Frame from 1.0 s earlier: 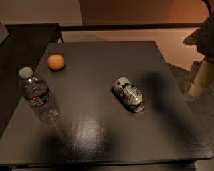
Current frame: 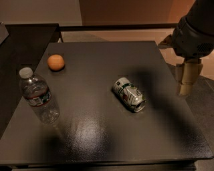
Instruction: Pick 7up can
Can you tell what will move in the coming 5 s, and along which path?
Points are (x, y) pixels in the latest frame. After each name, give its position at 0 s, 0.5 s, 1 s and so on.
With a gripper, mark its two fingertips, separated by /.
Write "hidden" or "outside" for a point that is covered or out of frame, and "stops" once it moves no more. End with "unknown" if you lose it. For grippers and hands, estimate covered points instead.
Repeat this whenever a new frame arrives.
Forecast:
robot gripper: (158, 47)/(182, 97) (136, 51)/(173, 93) (118, 59)/(166, 90) (111, 65)/(164, 89) (105, 71)/(162, 88) (104, 69)/(158, 86) (101, 75)/(157, 87) (103, 88)/(159, 84) (107, 97)/(160, 83) (109, 100)/(158, 84) (110, 103)/(157, 87)

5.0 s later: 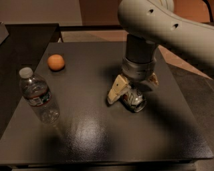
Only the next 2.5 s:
green and white 7up can: (129, 95) (131, 94) (132, 93) (130, 88) (127, 78) (124, 71)
robot gripper: (110, 103)/(157, 87) (119, 107)/(149, 94) (123, 105)/(146, 94) (121, 100)/(145, 89) (118, 90)/(142, 80) (115, 84)/(141, 73)

